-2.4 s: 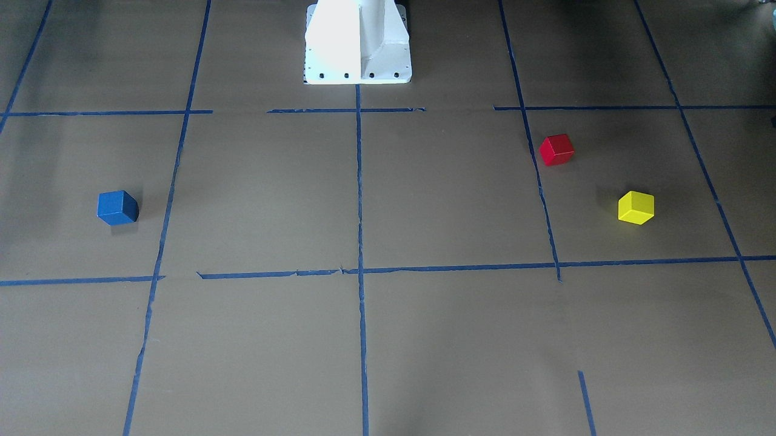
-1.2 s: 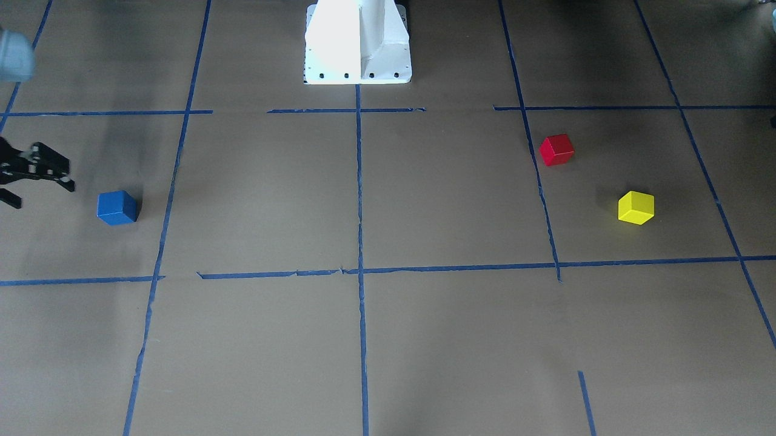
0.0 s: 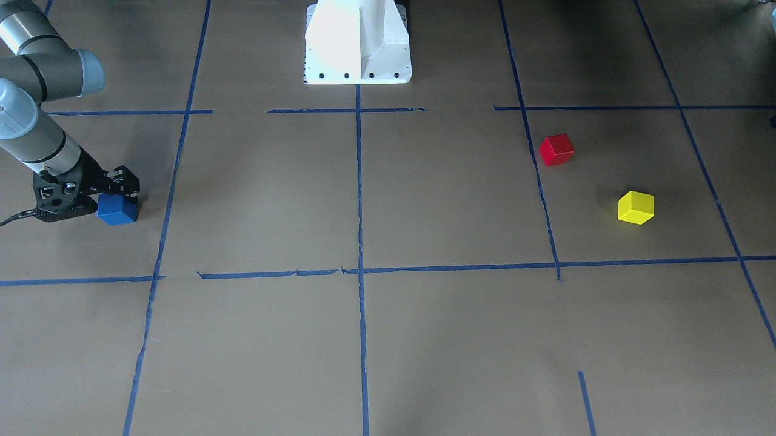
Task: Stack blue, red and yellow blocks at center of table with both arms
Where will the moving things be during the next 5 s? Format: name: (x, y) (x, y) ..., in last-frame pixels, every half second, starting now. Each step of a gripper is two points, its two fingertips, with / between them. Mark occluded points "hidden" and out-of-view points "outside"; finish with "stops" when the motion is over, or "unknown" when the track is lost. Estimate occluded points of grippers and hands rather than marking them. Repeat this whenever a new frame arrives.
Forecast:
blue block: (118, 207) (132, 210) (189, 208) (270, 204) (351, 200) stops
robot's left gripper: outside/(772, 124) outside/(772, 124) outside/(772, 124) outside/(772, 124) outside/(772, 124) outside/(772, 124) outside/(772, 124) outside/(773, 125) outside outside outside/(767, 146)
robot's right gripper: (134, 201)/(93, 210) (138, 204)/(113, 210) (219, 204)/(193, 209) (320, 199)/(295, 200) (365, 198)/(341, 197) (366, 197)/(342, 197) (376, 194)/(336, 194) (360, 209)/(314, 212) (237, 247)/(184, 259) (52, 235)/outside outside

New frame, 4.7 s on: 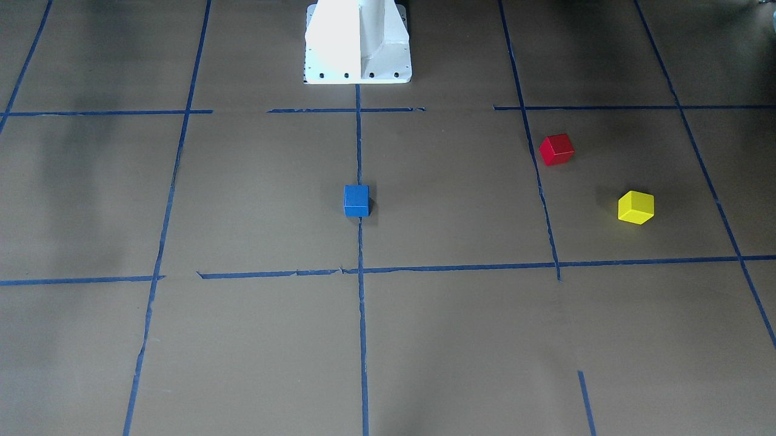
red block: (557, 150) (557, 150) (557, 150) (557, 150) (557, 150) (557, 150) (549, 151) (517, 156) (477, 164) (432, 174) (386, 183)
robot's left gripper: outside outside/(754, 145) (714, 143)/(671, 137) (621, 140)/(584, 143) (571, 137)/(537, 142) (569, 141)/(536, 146) (565, 145)/(538, 149) (540, 148)/(519, 151) (465, 158)/(440, 159) (404, 178)/(379, 178) (380, 185)/(354, 185)

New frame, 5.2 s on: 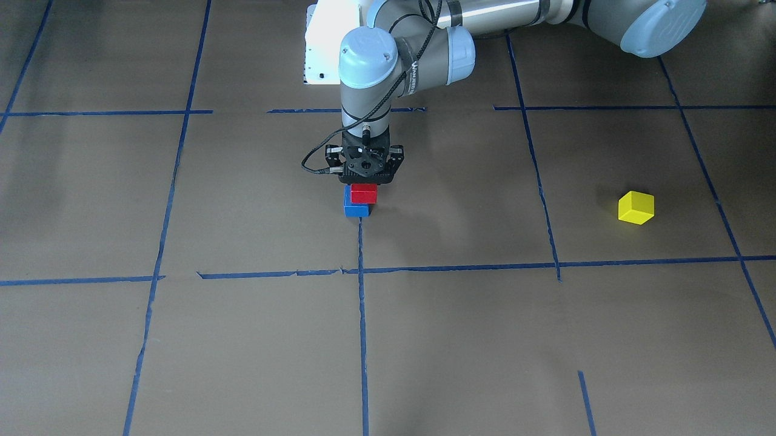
yellow block: (635, 207) (635, 207) (635, 207) (635, 207) (635, 207) (635, 207) (635, 207) (635, 207) (635, 207) (635, 206) (560, 199)
robot's left gripper: (376, 184)/(350, 184) (369, 183)/(344, 183) (369, 184)/(344, 184) (375, 183)/(338, 183) (403, 184)/(357, 183) (551, 187)/(504, 177) (650, 189)/(606, 177) (663, 198)/(622, 187) (661, 209)/(620, 201) (645, 211)/(621, 206) (618, 207)/(593, 204)

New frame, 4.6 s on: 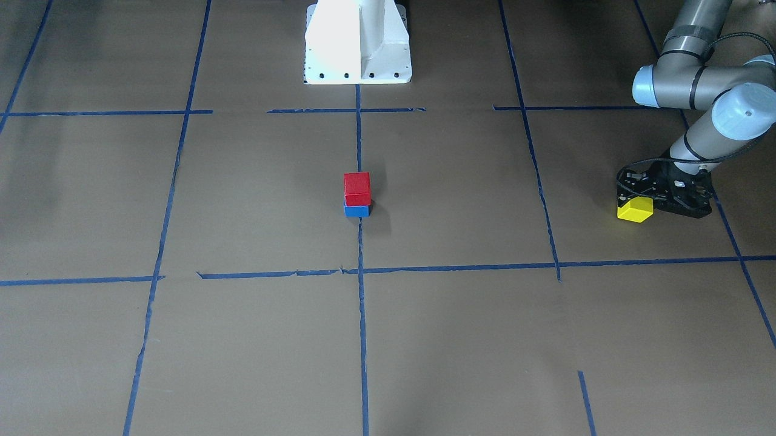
yellow block: (635, 206) (549, 198) (462, 189) (376, 181) (366, 177) (360, 173) stops
robot's left gripper: (643, 210)/(620, 205) (610, 207)/(584, 204) (490, 191)/(462, 192) (387, 182)/(359, 185) (366, 173)/(339, 176) (365, 173)/(339, 176) (368, 174)/(341, 177) (370, 175)/(340, 178) (390, 177)/(343, 181) (513, 182)/(464, 177) (718, 175)/(668, 164)

